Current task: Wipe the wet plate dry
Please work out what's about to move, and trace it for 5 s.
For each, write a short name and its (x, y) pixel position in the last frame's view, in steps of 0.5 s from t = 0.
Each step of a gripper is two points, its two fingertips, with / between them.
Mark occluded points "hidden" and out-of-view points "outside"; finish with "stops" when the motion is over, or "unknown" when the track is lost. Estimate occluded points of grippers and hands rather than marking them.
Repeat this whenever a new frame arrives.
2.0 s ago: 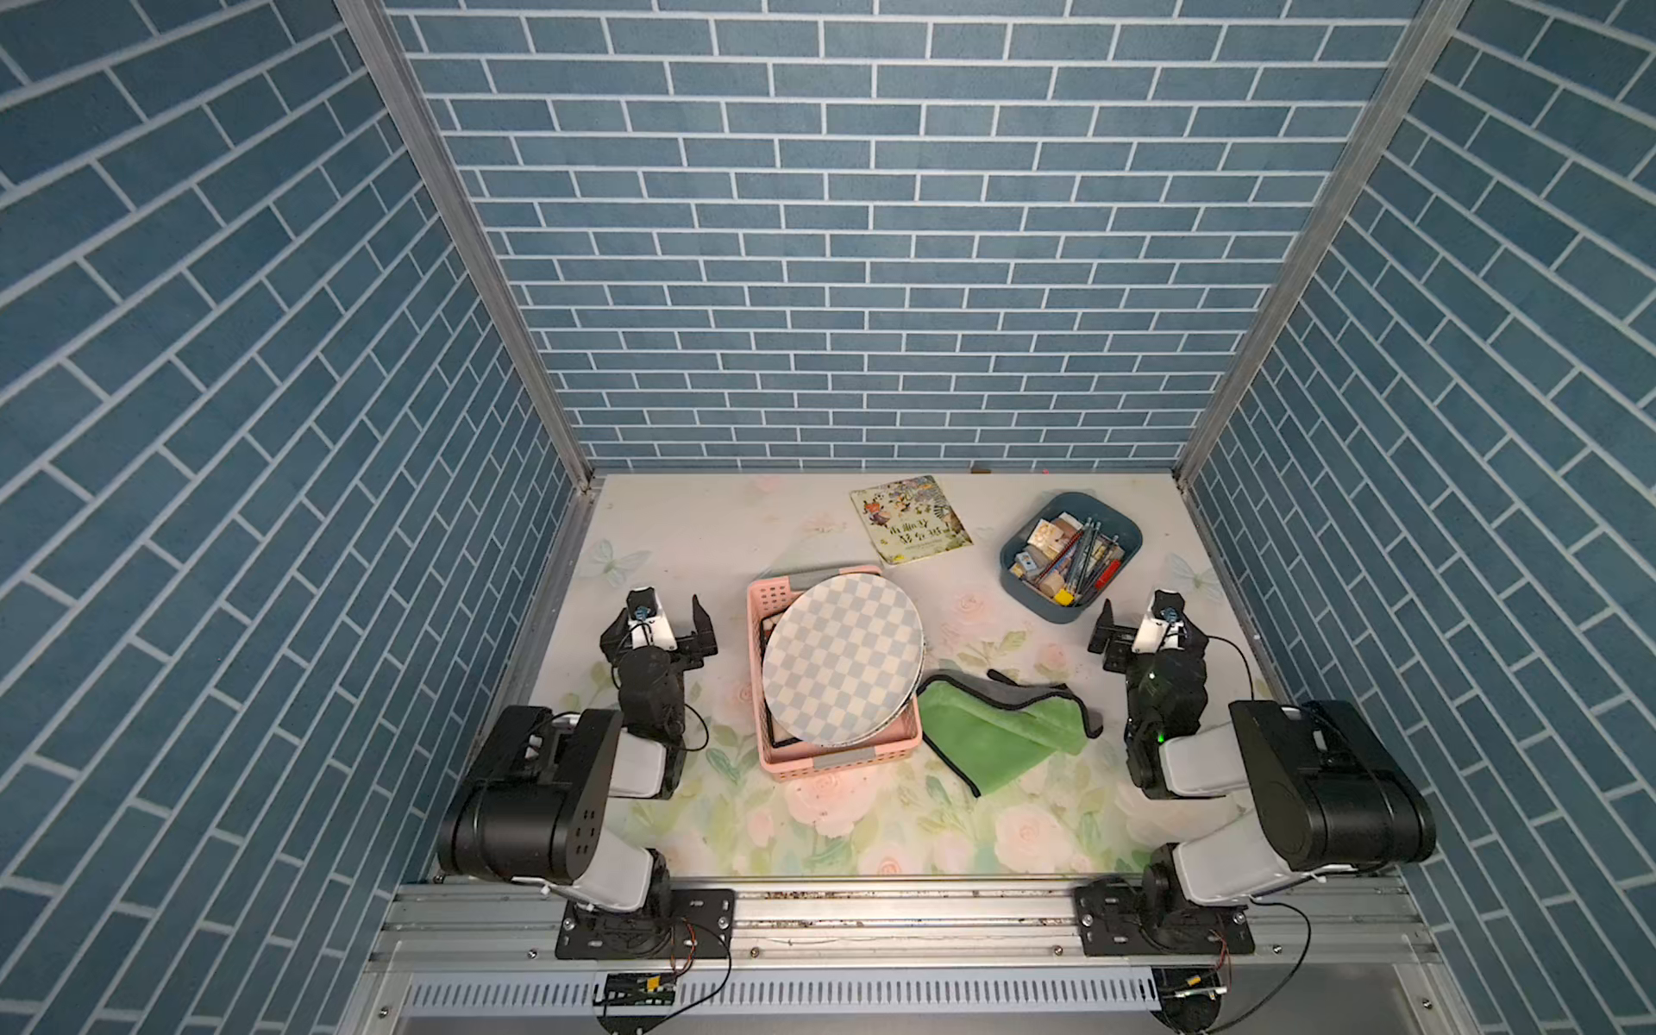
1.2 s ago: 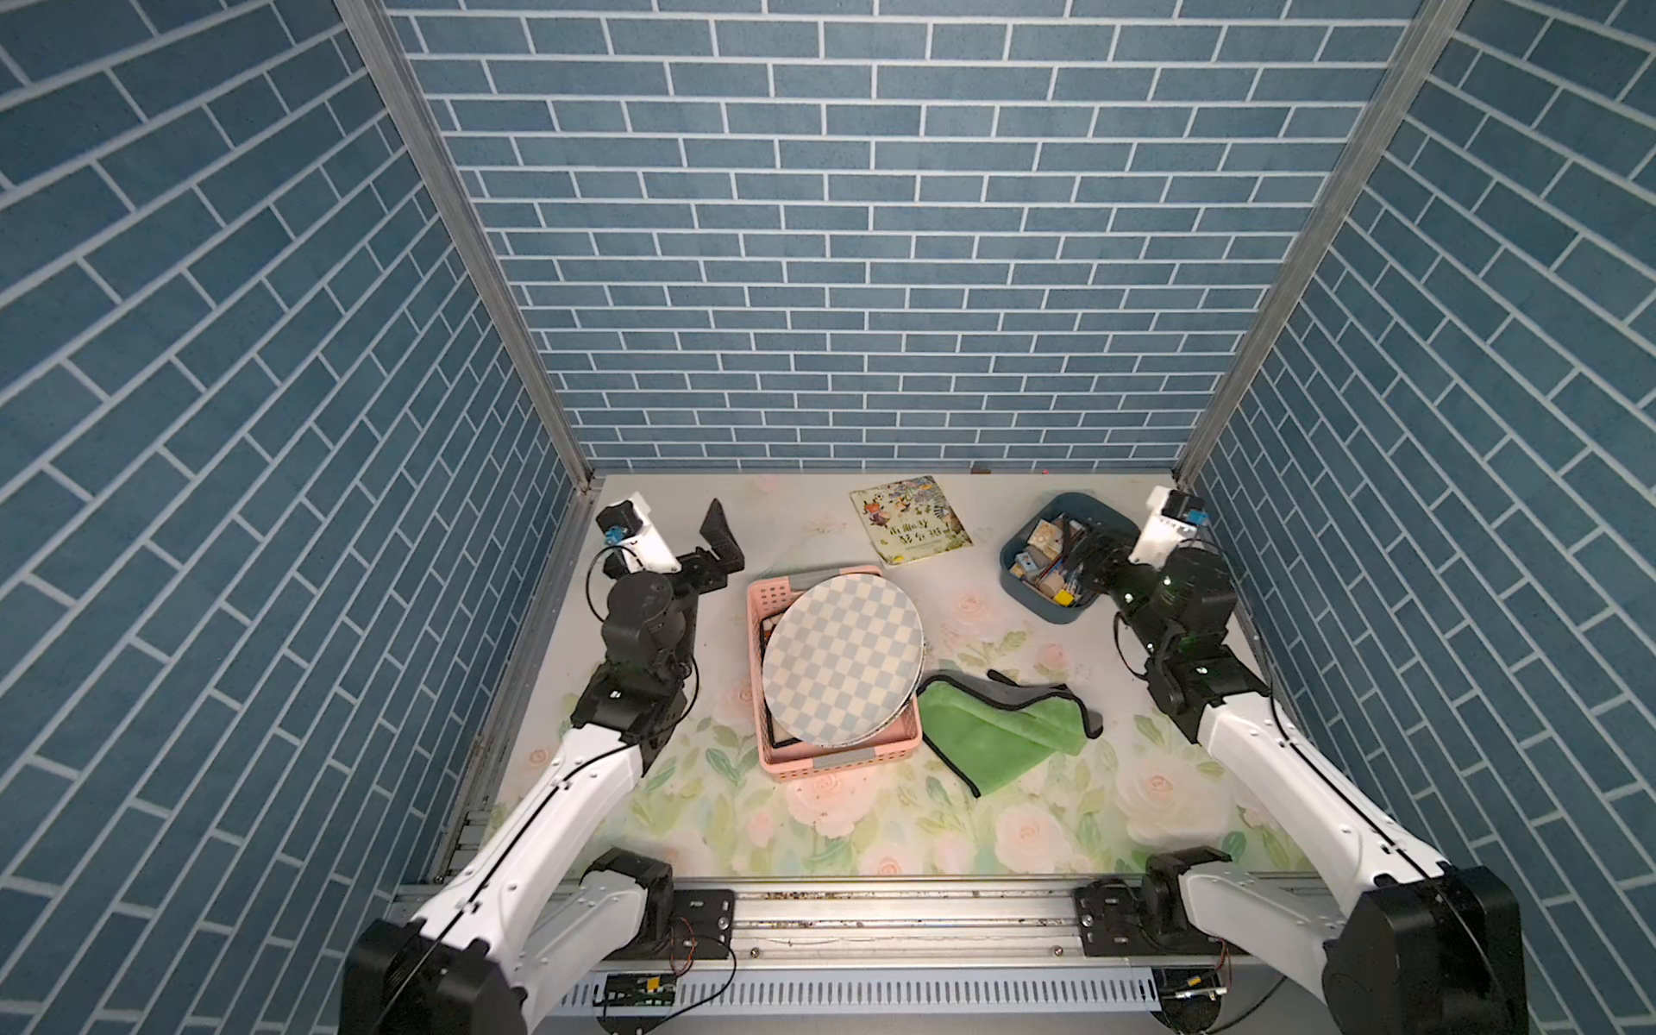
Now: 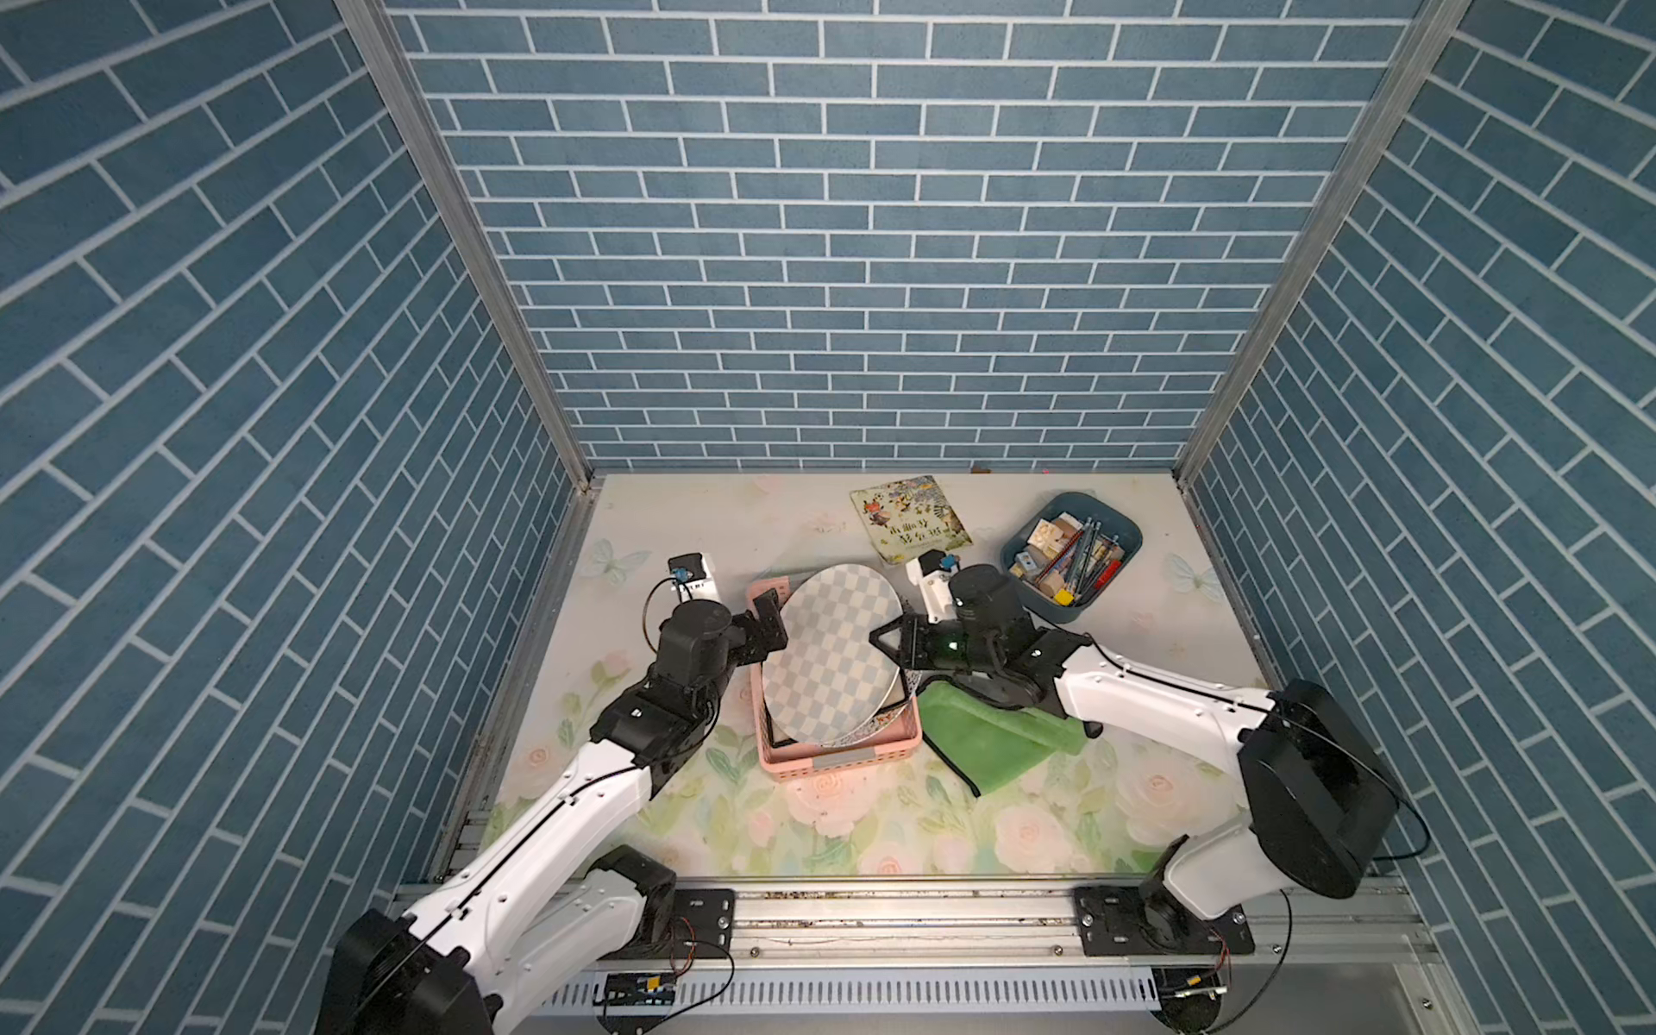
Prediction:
round checkered plate: (833, 655) (859, 587) (1128, 479) (1141, 507) (1123, 525) (1048, 525) (1024, 500) (993, 509) (953, 533) (914, 557) (919, 549)
green and grey cloth: (1001, 727) (1001, 727) (1001, 727) (994, 727) (1009, 643) (985, 572) (943, 546) (932, 527) (952, 531) (972, 535) (933, 533)
robot's left gripper: (710, 608)/(775, 594) (736, 576)/(800, 571) (981, 633)/(1050, 671) (1015, 695)/(1068, 738) (1009, 632)/(1018, 635) (961, 524)/(972, 525) (990, 554)/(1000, 556) (947, 507)/(957, 507) (928, 484)/(938, 484) (986, 492)/(996, 494) (887, 487)/(897, 486)
robot's right gripper: (871, 634)/(881, 636) (899, 580)/(902, 581) (1151, 495)/(1154, 499) (1185, 536)/(1188, 540) (1156, 547)/(1159, 549) (1068, 554)/(1069, 555) (1056, 529)/(1056, 530) (1039, 537)/(1039, 538) (979, 561)/(980, 561) (954, 575)/(955, 575) (972, 565)/(973, 565)

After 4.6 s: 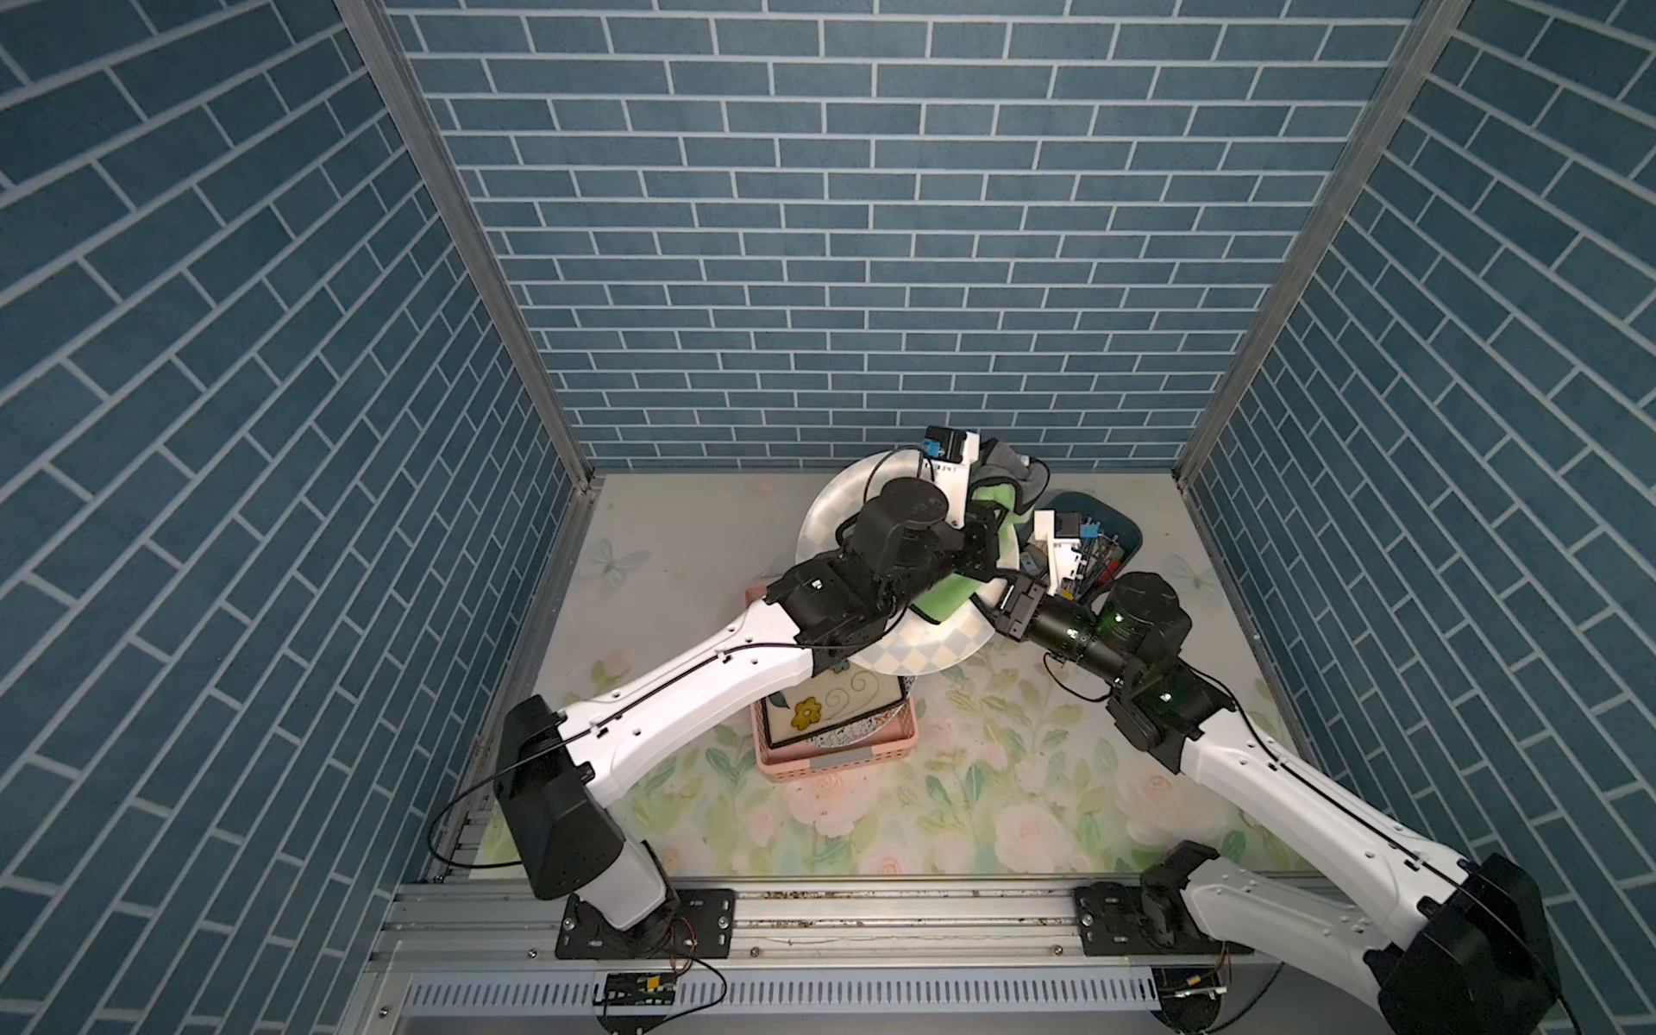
round checkered plate: (906, 561) (923, 546) (965, 497) (1004, 426) (960, 442) (969, 450) (1005, 454) (1004, 463) (965, 476) (954, 481) (926, 494)
green and grey cloth: (976, 536) (923, 533) (886, 515) (887, 471) (902, 429) (916, 381) (906, 375) (905, 436) (921, 525) (938, 506) (864, 445)
robot's left gripper: (993, 502)/(1003, 504) (916, 496)/(926, 497) (871, 473)/(877, 472) (907, 420)/(901, 418) (1010, 421)/(999, 418) (934, 328)/(921, 327) (960, 350)/(949, 349) (894, 375)/(900, 377) (941, 501)/(950, 503) (920, 480)/(928, 480) (889, 408)/(897, 407)
robot's right gripper: (954, 574)/(955, 574) (963, 563)/(964, 563) (1046, 500)/(1046, 500) (1055, 484)/(1052, 483) (1033, 445)/(1028, 443) (1041, 499)/(1036, 496) (1087, 461)/(1083, 458) (1046, 495)/(1044, 495) (1004, 506)/(1004, 508) (1028, 496)/(1027, 497) (978, 520)/(978, 520)

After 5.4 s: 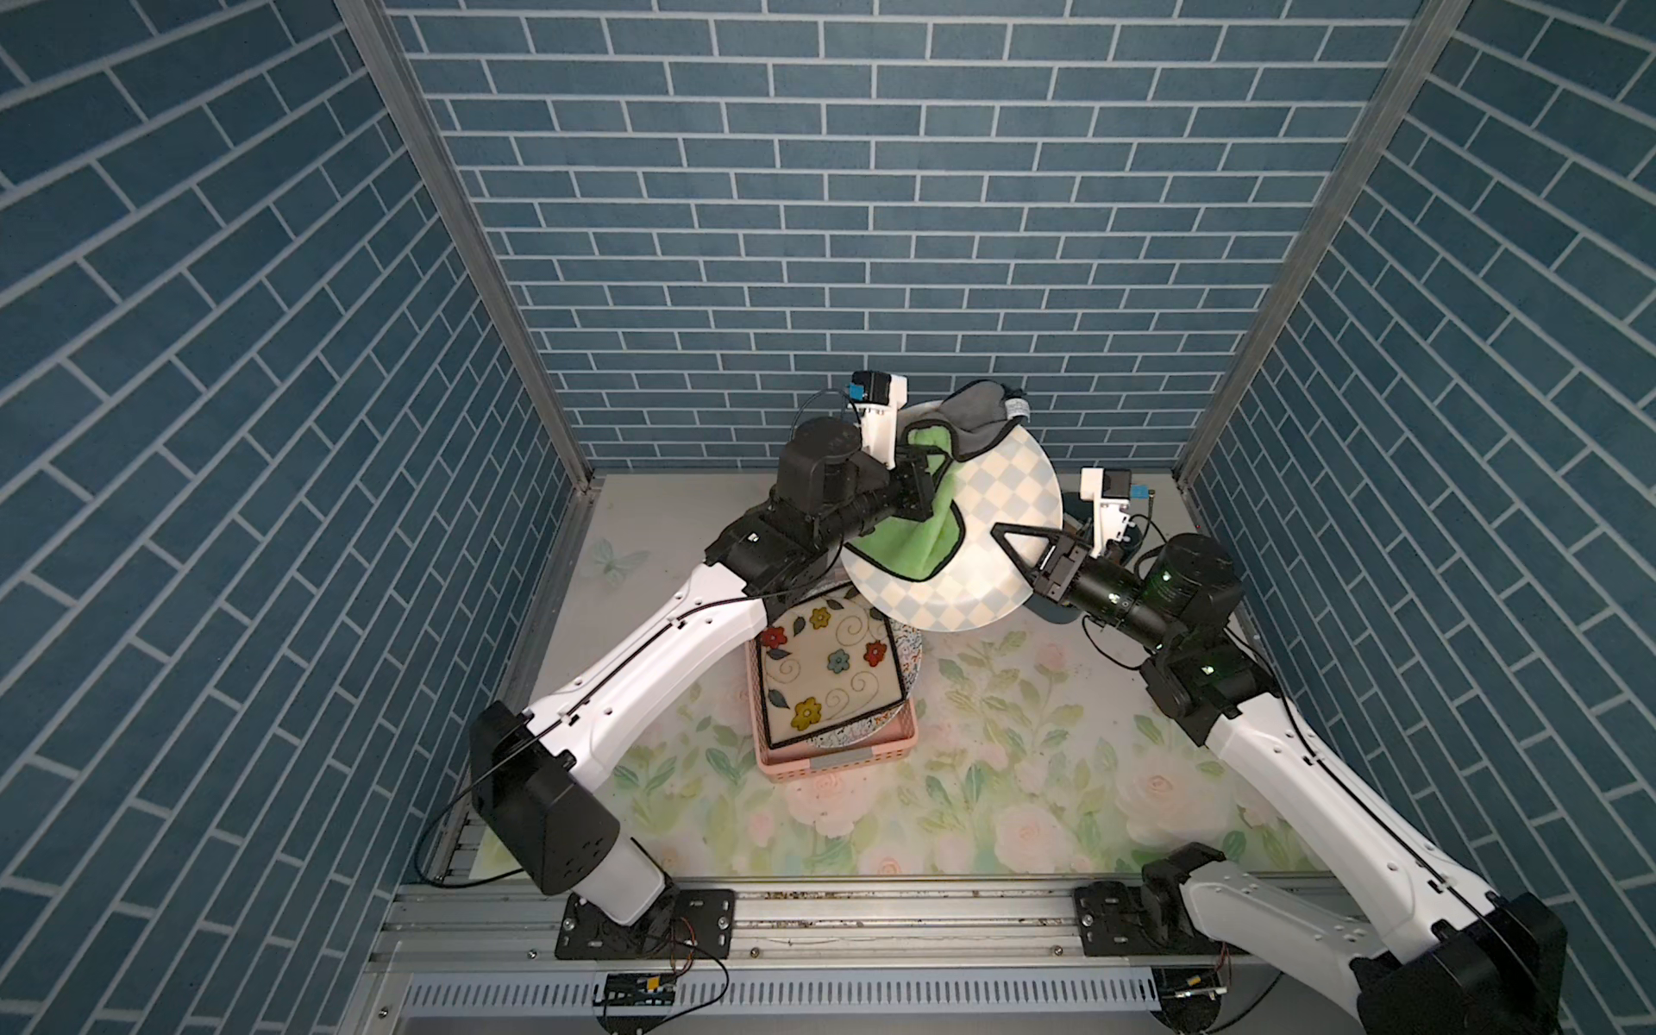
round checkered plate: (950, 517) (996, 476) (1012, 450) (1027, 423) (1002, 408) (1071, 349) (1020, 415) (1042, 382) (1052, 416) (1089, 533) (1011, 679)
green and grey cloth: (931, 484) (916, 528) (991, 523) (902, 437) (855, 396) (903, 396) (903, 380) hidden (948, 463) (823, 434) (829, 539)
robot's left gripper: (946, 453)/(955, 454) (927, 503)/(935, 504) (995, 502)/(1001, 504) (850, 361)/(844, 362) (855, 354)/(842, 357) (927, 362)/(911, 364) (951, 355)/(936, 357) (1018, 364)/(1007, 363) (1000, 442)/(993, 439) (825, 380)/(831, 379) (835, 490)/(844, 489)
robot's right gripper: (993, 532)/(995, 532) (1032, 502)/(1033, 503) (1054, 482)/(1055, 483) (1122, 456)/(1118, 455) (1035, 479)/(1031, 477) (1099, 421)/(1094, 417) (1050, 492)/(1045, 488) (1070, 477)/(1066, 473) (1119, 427)/(1115, 424) (1125, 565)/(1126, 567) (1046, 690)/(1048, 692)

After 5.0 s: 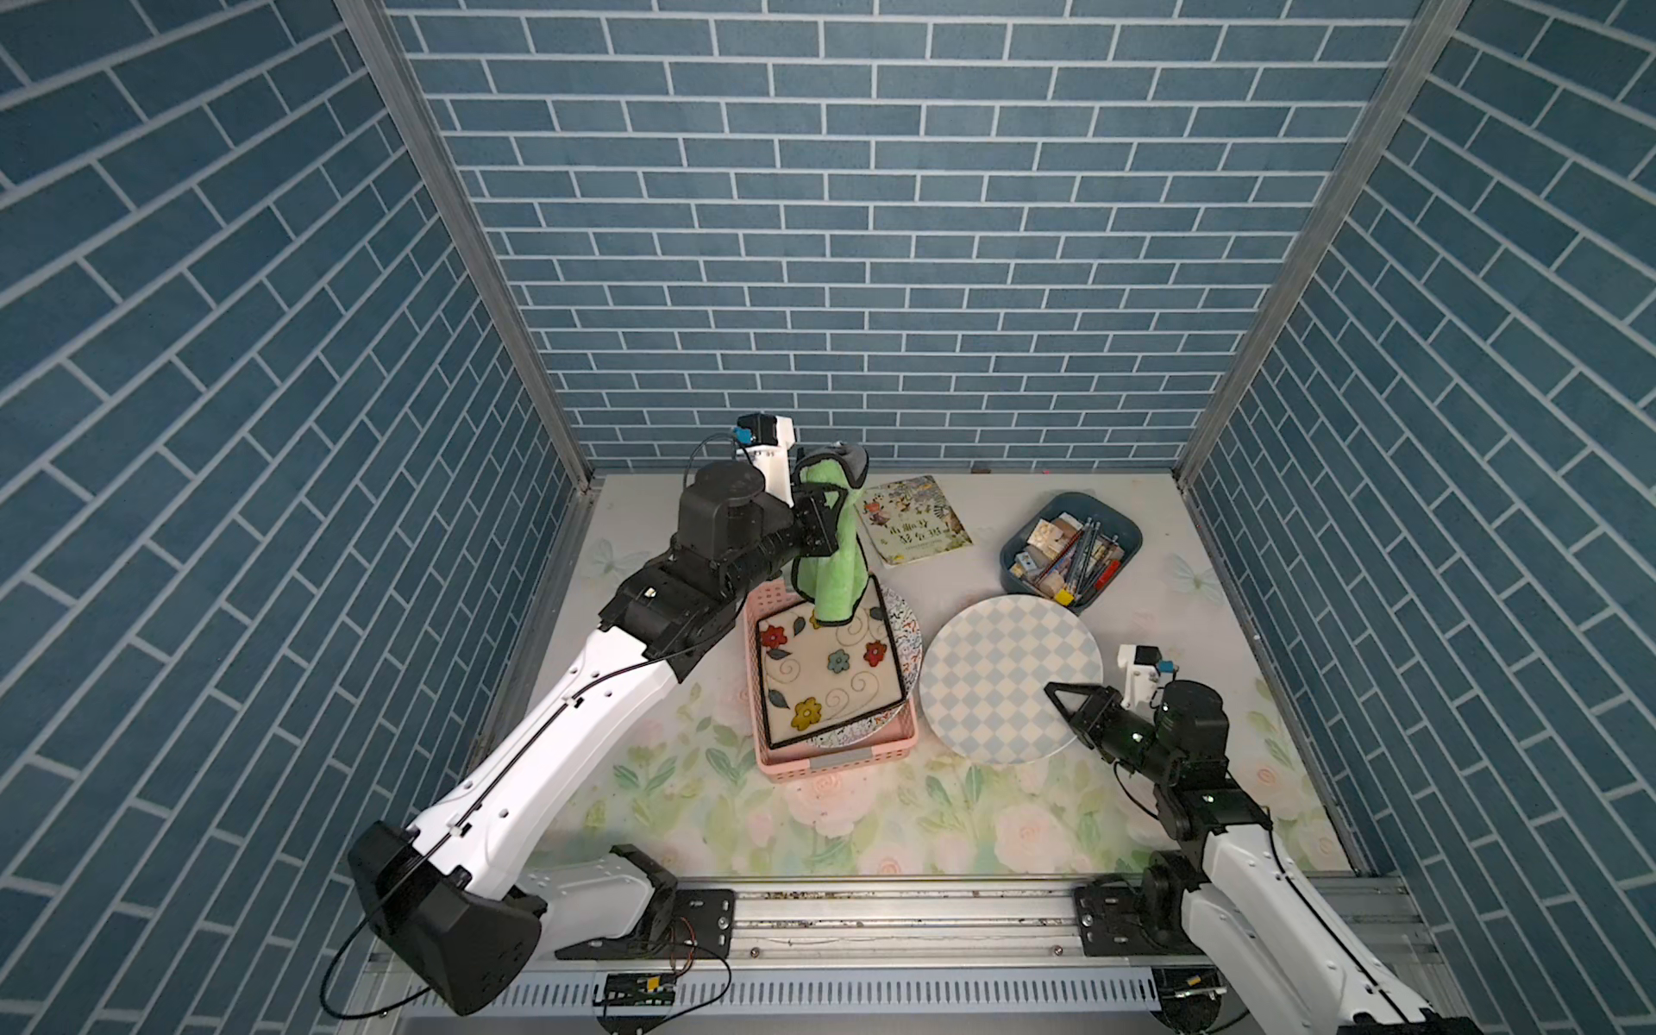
green and grey cloth: (831, 538) (802, 554) (759, 576) (738, 656) (737, 690) (755, 657) (822, 556) (863, 550) (856, 543) (816, 546) (829, 530)
square floral plate: (831, 662) (831, 662) (831, 662) (831, 662) (832, 660) (840, 633) (870, 526) (892, 519) (886, 533) (858, 554) (850, 560)
robot's left gripper: (835, 488)/(844, 487) (807, 504)/(816, 502) (755, 522)/(765, 520) (731, 595)/(740, 593) (741, 629)/(749, 627) (760, 597)/(768, 595) (842, 544)/(849, 543) (850, 533)/(857, 531) (862, 522)/(869, 520) (802, 502)/(809, 499) (850, 481)/(857, 479)
robot's right gripper: (1048, 685)/(1050, 687) (1037, 706)/(1050, 726) (1066, 668)/(1106, 707) (882, 578)/(900, 581) (860, 629)/(890, 629) (877, 620)/(881, 621) (911, 521)/(913, 524) (937, 518)/(937, 522) (935, 518)/(936, 522) (902, 551)/(904, 553) (900, 549)/(902, 551)

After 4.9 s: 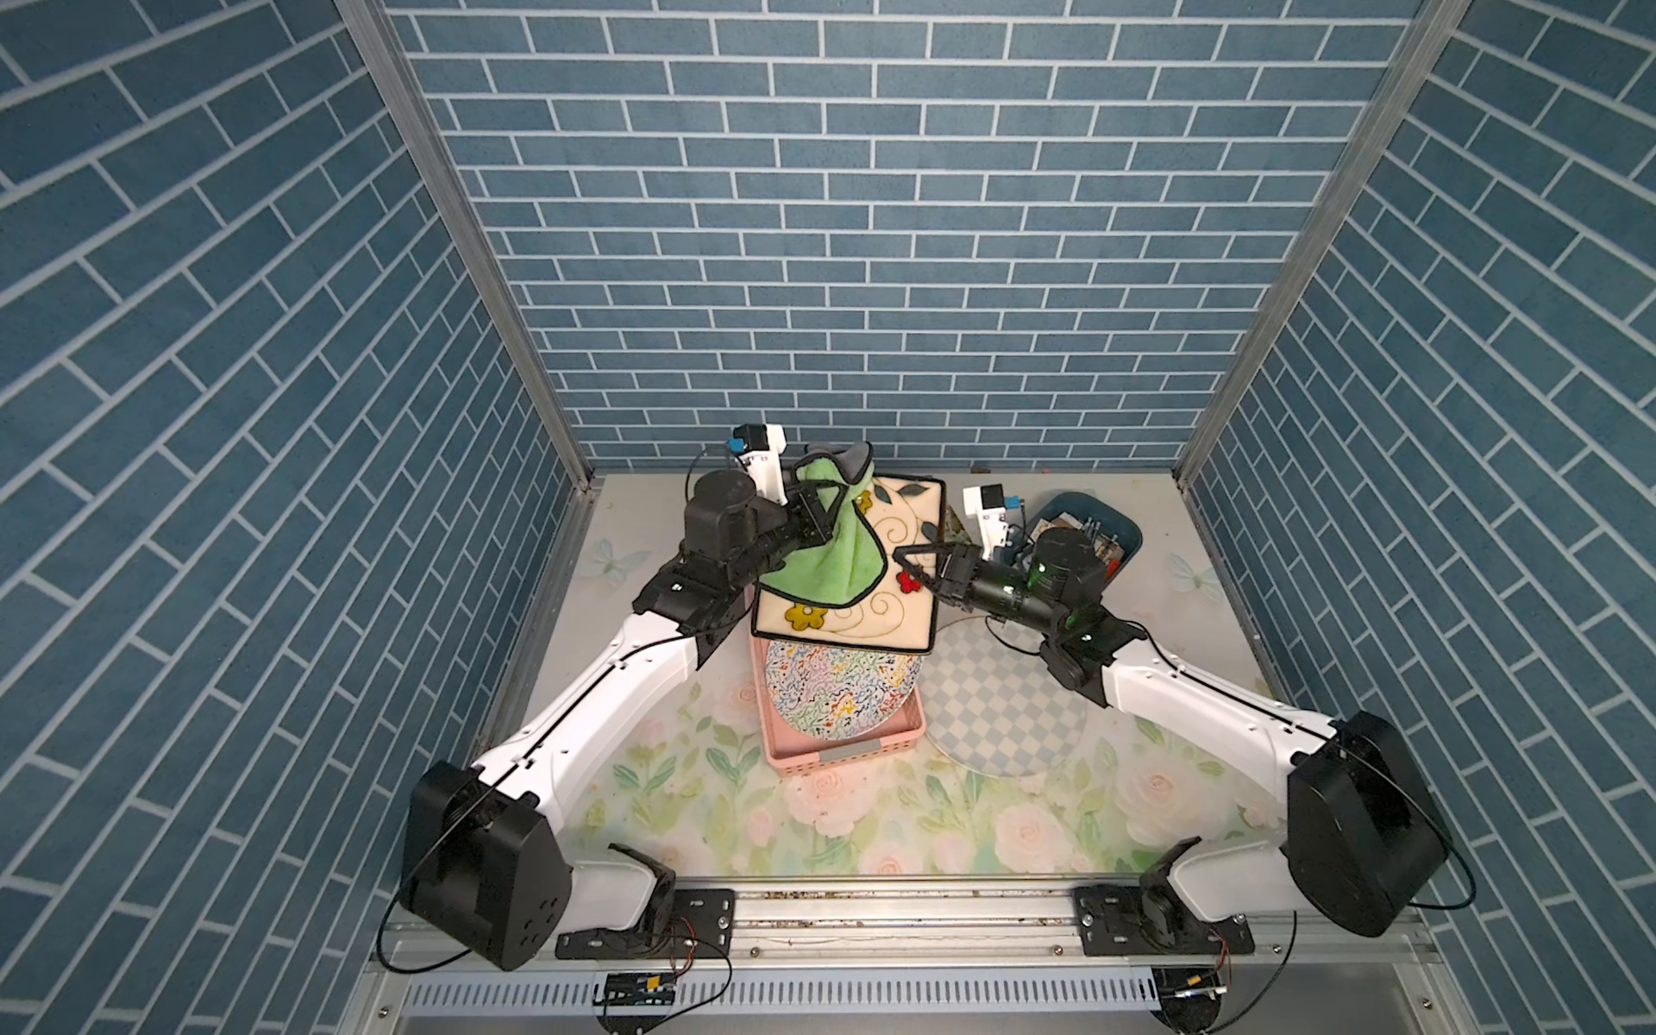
green and grey cloth: (823, 530) (872, 525) (836, 495) (810, 474) hidden (854, 442) (910, 484) (870, 465) (856, 482) (877, 504) (865, 499)
square floral plate: (851, 556) (844, 582) (942, 487) (998, 428) (936, 470) (942, 454) (1007, 418) (1015, 432) (980, 460) (927, 499) (930, 495)
robot's left gripper: (838, 485)/(845, 484) (893, 478)/(901, 477) (832, 499)/(838, 498) (811, 419)/(807, 418) (872, 404)/(860, 405) (900, 415)/(890, 414) (962, 437)/(951, 435) (847, 452)/(840, 451) (881, 455)/(889, 454) (866, 427)/(876, 426) (850, 447)/(859, 446)
robot's right gripper: (897, 552)/(898, 554) (890, 567)/(891, 569) (952, 531)/(952, 534) (1053, 462)/(1048, 460) (964, 499)/(957, 494) (1026, 450)/(1020, 446) (1021, 445)/(1015, 438) (1086, 454)/(1083, 454) (1019, 474)/(1020, 475) (917, 531)/(919, 531) (950, 503)/(951, 503)

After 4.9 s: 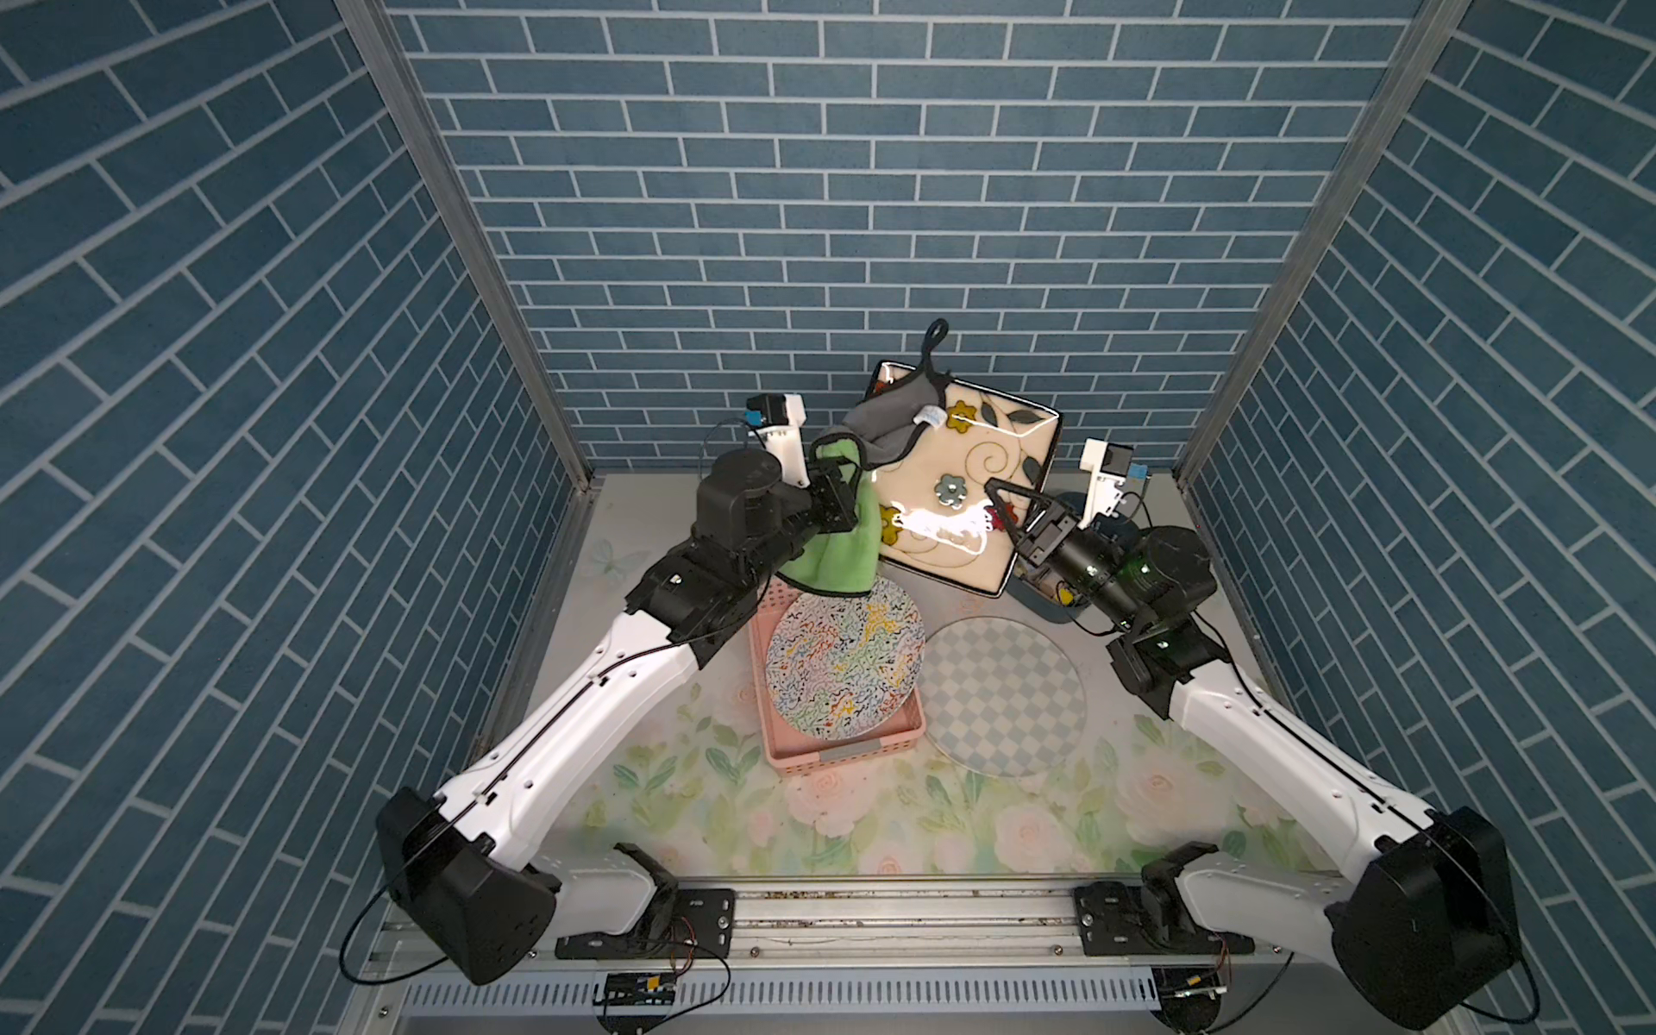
green and grey cloth: (851, 497) (905, 504) (927, 572) (864, 516) (825, 473) (831, 440) (888, 409) hidden (924, 471) (896, 479) (850, 494)
square floral plate: (950, 479) (875, 539) (932, 485) (920, 492) (965, 470) (1005, 447) (968, 443) (945, 447) (971, 435) (1019, 437) (1054, 490)
robot's left gripper: (852, 460)/(861, 459) (927, 456)/(936, 457) (943, 543)/(952, 545) (937, 526)/(945, 527) (919, 464)/(927, 464) (810, 409)/(807, 405) (890, 384)/(878, 384) (953, 419)/(944, 417) (995, 430)/(986, 427) (966, 411)/(957, 410) (820, 432)/(819, 432)
robot's right gripper: (987, 487)/(989, 487) (913, 532)/(914, 531) (976, 491)/(978, 492) (974, 483)/(975, 484) (947, 515)/(948, 516) (1072, 460)/(1068, 459) (998, 488)/(991, 485) (1062, 432)/(1055, 426) (1033, 446)/(1027, 440) (997, 489)/(992, 484) (1112, 510)/(1110, 511)

